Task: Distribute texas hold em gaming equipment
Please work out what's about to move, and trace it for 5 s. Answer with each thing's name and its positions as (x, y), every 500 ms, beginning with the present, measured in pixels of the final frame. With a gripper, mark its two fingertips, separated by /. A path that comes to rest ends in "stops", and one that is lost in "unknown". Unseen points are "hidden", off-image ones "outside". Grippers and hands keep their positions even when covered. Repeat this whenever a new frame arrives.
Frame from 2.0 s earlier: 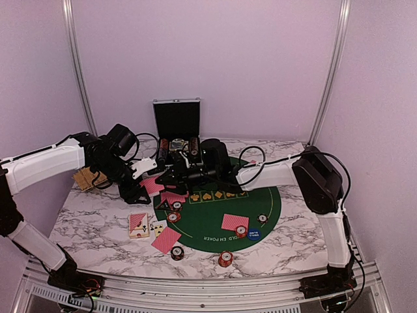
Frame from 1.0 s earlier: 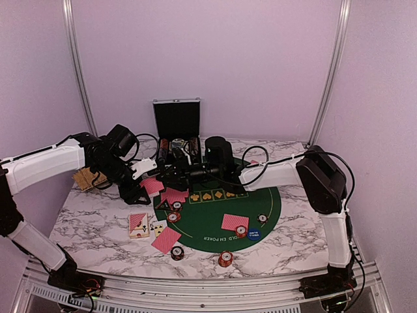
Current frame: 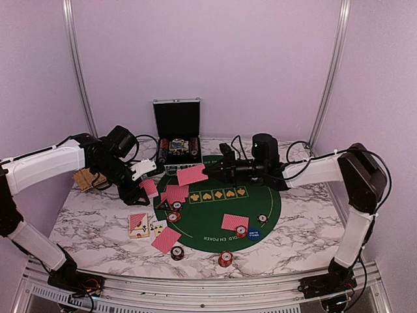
red-backed playing card: (192, 175) (234, 199) (240, 210) (241, 216) stops
robot's right gripper: (203, 172)/(203, 172) (244, 198)/(244, 198) (250, 209)/(251, 210) (246, 182)/(256, 190) (182, 183)/(191, 195) (154, 187)/(163, 200) (149, 187)/(158, 200) (143, 190)/(151, 204) (139, 192)/(148, 205) (149, 187)/(156, 198) (149, 183)/(157, 196)

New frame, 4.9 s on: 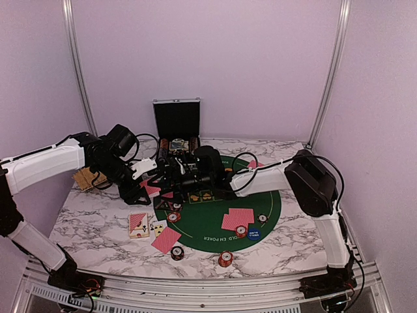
red-backed card with black pips: (150, 186) (150, 186) (151, 186) (153, 186) (154, 186) (155, 185) (156, 184) (156, 184) (158, 183) (181, 168) (205, 155)
robot's right gripper: (149, 183)/(158, 196) (141, 188)/(149, 202) (148, 187)/(154, 198) (156, 183)/(160, 191) (159, 183)/(161, 187) (162, 184)/(163, 186) (168, 177)/(169, 180) (165, 179)/(167, 186) (169, 182)/(169, 182) (190, 171)/(190, 171) (213, 149)/(213, 149)

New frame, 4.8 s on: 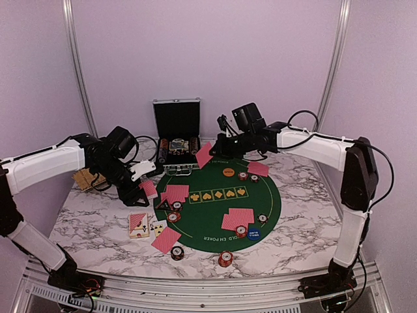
red-backed card with black pips: (205, 155) hidden hidden hidden hidden (214, 189) (213, 189) stops
robot's right gripper: (209, 154)/(209, 154) (215, 177)/(215, 177) (214, 178)/(214, 178) (208, 196)/(212, 191) (211, 182)/(226, 177) (220, 187)/(230, 189) (214, 183)/(224, 186) (209, 178)/(219, 182) (180, 165)/(192, 174) (158, 184)/(168, 196) (153, 185)/(162, 197)

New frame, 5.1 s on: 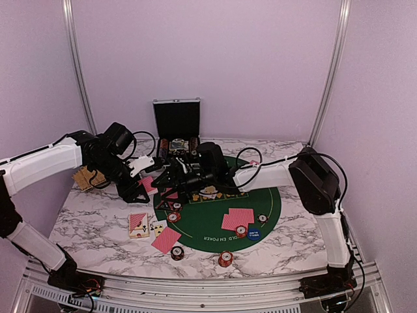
red-backed card with red pips: (147, 185) (148, 185) (148, 187) (149, 187) (150, 186) (152, 186) (158, 183) (182, 163) (199, 148) hidden hidden
robot's right gripper: (152, 186)/(161, 199) (148, 185)/(157, 198) (138, 191)/(146, 204) (142, 190)/(149, 203) (150, 186)/(155, 195) (155, 185)/(157, 188) (161, 185)/(161, 185) (175, 177)/(175, 177) (208, 148)/(208, 148) (220, 174)/(220, 174) (215, 182)/(216, 181)

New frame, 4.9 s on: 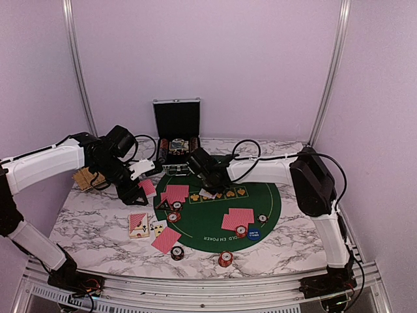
robot's right gripper: (216, 177)/(216, 176) (212, 192)/(216, 185) (201, 190)/(213, 178) (183, 156)/(195, 161) (160, 181)/(171, 192) (153, 182)/(162, 194) (143, 181)/(151, 194) (139, 185)/(147, 198) (146, 183)/(153, 194) (154, 182)/(157, 187) (159, 181)/(161, 185)

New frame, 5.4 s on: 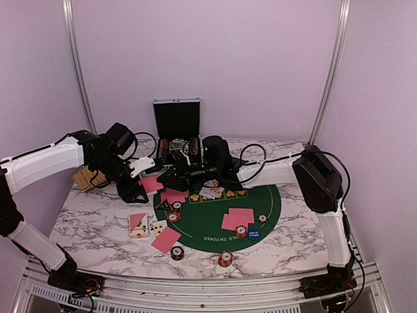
red-backed playing card: (152, 185) (154, 182) (163, 174) (200, 151) hidden hidden hidden hidden (225, 188) stops
robot's right gripper: (159, 180)/(160, 184) (159, 181)/(159, 182) (173, 173)/(173, 173) (208, 145)/(208, 145) (221, 157)/(221, 157) (226, 178)/(226, 178) (220, 189)/(221, 188) (210, 192)/(220, 183) (183, 171)/(200, 175) (160, 187)/(172, 198) (152, 187)/(162, 200)

